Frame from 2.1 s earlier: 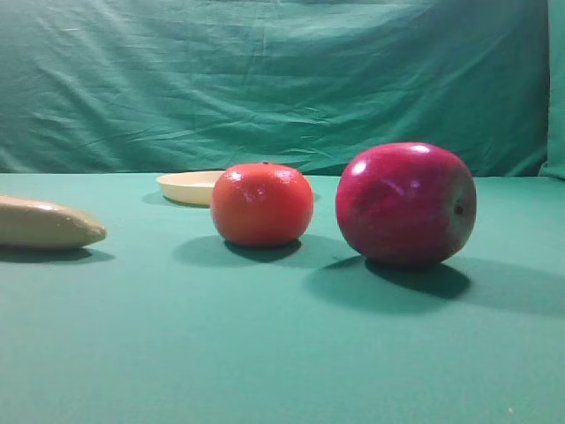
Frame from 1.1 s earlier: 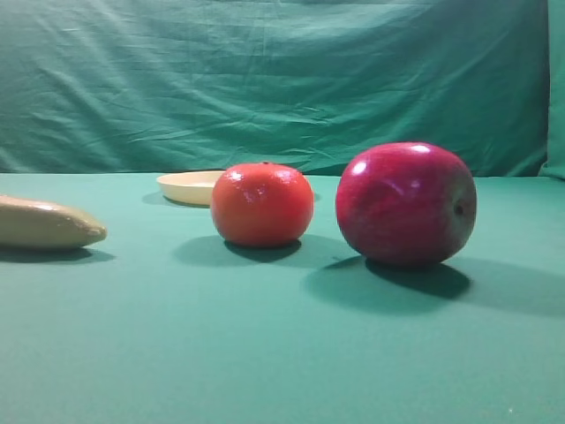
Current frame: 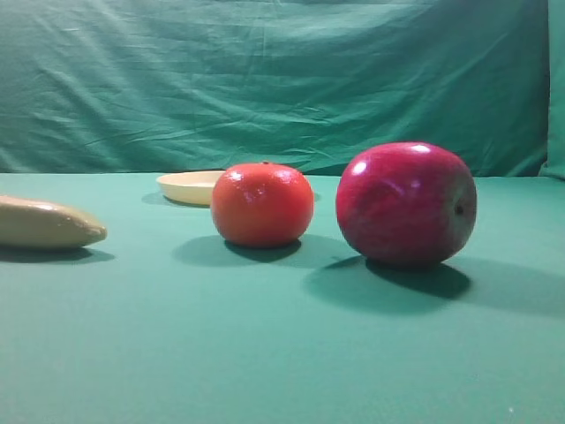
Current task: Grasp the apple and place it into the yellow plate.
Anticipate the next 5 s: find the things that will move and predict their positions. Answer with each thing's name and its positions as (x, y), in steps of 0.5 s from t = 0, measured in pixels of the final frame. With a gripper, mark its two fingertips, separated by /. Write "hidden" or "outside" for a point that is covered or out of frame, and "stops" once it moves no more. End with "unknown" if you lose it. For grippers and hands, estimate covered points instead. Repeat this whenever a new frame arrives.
dark red apple: (406, 204) (406, 204) (406, 204) (406, 204) (406, 204) (406, 204) (407, 197) (401, 145) (307, 58) (258, 114) (248, 147)
black robot gripper: outside outside outside outside outside outside (365, 192)/(458, 177) (368, 157)/(441, 129) (277, 64)/(340, 54) (229, 120)/(286, 114) (215, 140)/(278, 137)

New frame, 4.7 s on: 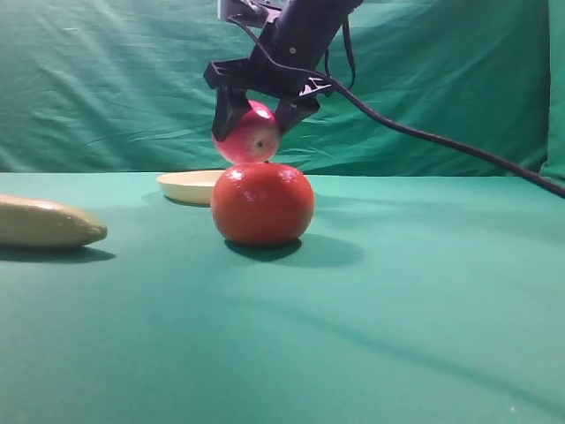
dark red apple: (247, 132) (248, 159) (254, 159) (267, 159) (275, 158) stops
black robot gripper: (218, 139)/(276, 133) (212, 140)/(280, 139) (233, 75)/(285, 77) outside outside outside outside outside outside outside outside

